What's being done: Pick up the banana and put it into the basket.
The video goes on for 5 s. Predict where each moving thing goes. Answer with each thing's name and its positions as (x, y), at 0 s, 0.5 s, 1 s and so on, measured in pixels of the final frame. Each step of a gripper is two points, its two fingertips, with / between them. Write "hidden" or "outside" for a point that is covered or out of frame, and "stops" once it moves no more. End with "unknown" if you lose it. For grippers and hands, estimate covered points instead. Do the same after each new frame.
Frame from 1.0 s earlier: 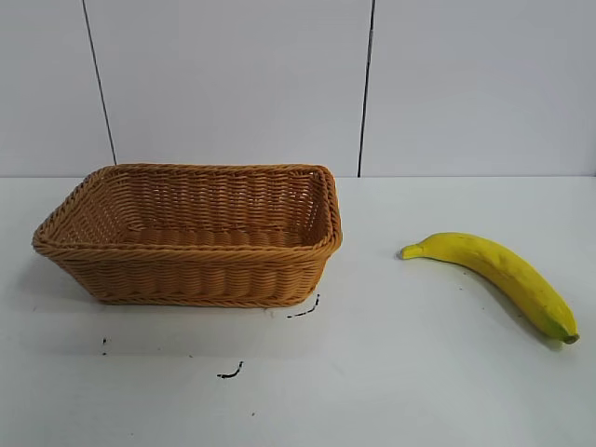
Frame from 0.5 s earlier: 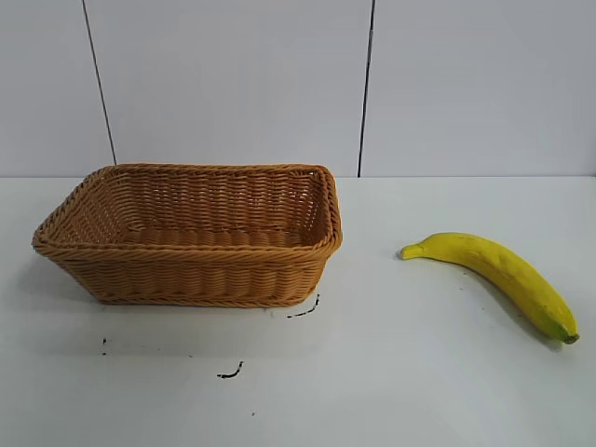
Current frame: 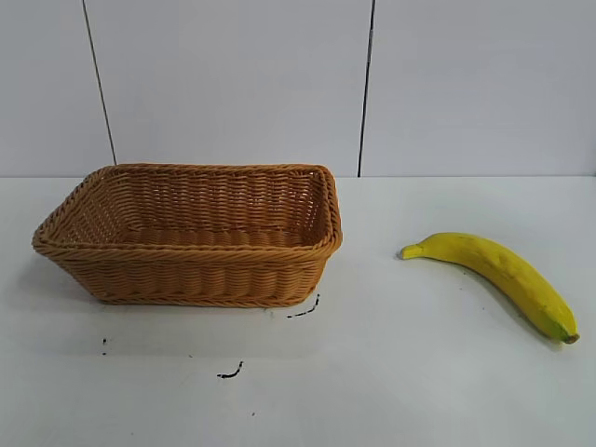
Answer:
yellow banana: (503, 272) (503, 272) (503, 272) (503, 272) (503, 272) (503, 272) (509, 250) (517, 132) (485, 90) (348, 102) (210, 102)
black robot gripper: outside outside outside (488, 243)/(552, 223) (472, 284)/(534, 266) (481, 285)/(528, 269) (495, 261)/(531, 245) (503, 145)/(543, 129) (473, 104)/(512, 89) (342, 116)/(370, 100) (211, 121)/(224, 105)

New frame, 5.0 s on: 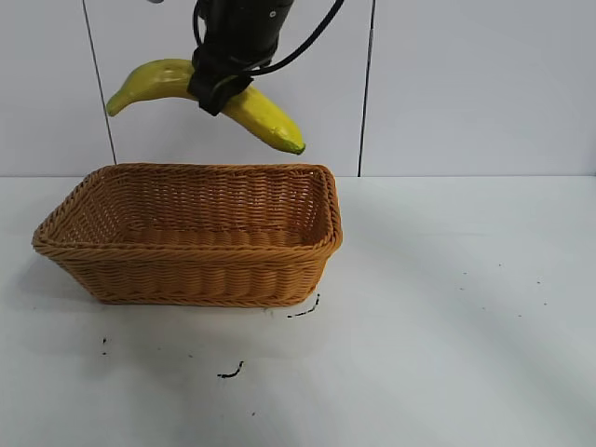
yellow banana: (211, 96) (197, 177) (199, 194) (210, 228) stops
black robot gripper: (212, 115)/(225, 99) (199, 192)/(214, 176) (195, 200)/(214, 183) (185, 182)/(209, 161) (287, 122)/(341, 108) (402, 95)/(471, 90) (474, 130)/(547, 128) (523, 176)/(594, 172) outside outside outside

